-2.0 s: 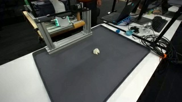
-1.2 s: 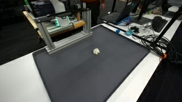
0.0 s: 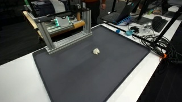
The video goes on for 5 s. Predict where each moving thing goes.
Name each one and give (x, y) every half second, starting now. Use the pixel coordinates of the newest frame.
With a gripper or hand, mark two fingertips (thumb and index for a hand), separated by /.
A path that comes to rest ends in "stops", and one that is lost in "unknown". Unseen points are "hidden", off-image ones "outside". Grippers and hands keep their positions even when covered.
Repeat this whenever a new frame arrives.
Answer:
gripper: (72, 1)/(83, 1) (72, 4)/(83, 3) (73, 6)/(83, 5) (73, 7)/(82, 6) (72, 7)/(82, 7) (73, 7)/(80, 7) (74, 7)/(80, 7) (74, 7)/(80, 6) (73, 5)/(79, 4) (74, 5)/(79, 5) (75, 2)/(81, 2)

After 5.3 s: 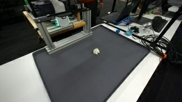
gripper: outside outside outside (73, 2)/(84, 1) (72, 6)/(83, 5) (71, 5)/(82, 4) (71, 5)/(82, 4) (72, 3)/(84, 2) (73, 5)/(84, 4) (72, 7)/(83, 6) (74, 8)/(81, 6)

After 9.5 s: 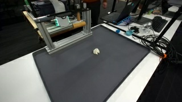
wooden dough roller: (79, 22) (79, 22) (80, 22) (88, 24) (96, 34) (98, 36) (98, 43) (98, 49) (102, 47) (101, 44) (98, 44)
human hand: (103, 7)/(105, 8) (103, 7)/(104, 9) (102, 7)/(104, 9) (101, 7)/(102, 8) (104, 8)/(105, 10) (113, 10)/(114, 11) (111, 10)/(113, 11) (110, 10)/(111, 12) outside outside outside
gripper: (74, 6)/(80, 6) (74, 7)/(80, 6) (75, 7)/(81, 6) (81, 5)/(87, 4) (94, 18)/(98, 17) (96, 20)/(100, 19) (97, 29)/(102, 28) (96, 34)/(101, 33) (100, 32)/(105, 30) (99, 27)/(105, 26) (97, 30)/(102, 29)

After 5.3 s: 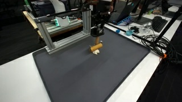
wooden dough roller: (96, 45) (97, 47) (96, 47) (92, 46) (93, 45) (94, 46) (95, 47) (94, 47) (94, 47) (96, 47) (99, 47)
gripper: (96, 31)/(101, 30) (97, 33)/(102, 32) (96, 34)/(101, 33) (92, 35)/(97, 34) (92, 35)/(97, 34) (96, 30)/(101, 28) (95, 35)/(100, 33) (94, 36)/(99, 34) (96, 36)/(101, 35) (98, 31)/(103, 29) (99, 33)/(104, 31)

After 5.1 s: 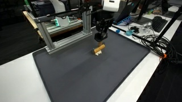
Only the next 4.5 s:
wooden dough roller: (100, 47) (100, 48) (102, 51) (102, 52) (101, 49) (100, 46) (98, 48) (99, 49) (99, 48) (94, 46)
gripper: (100, 35)/(104, 33) (101, 37)/(106, 35) (102, 40)/(107, 38) (103, 42)/(109, 40) (101, 35)/(106, 33) (100, 32)/(105, 30) (99, 37)/(104, 35) (100, 37)/(105, 35) (100, 37)/(105, 35) (96, 37)/(100, 35)

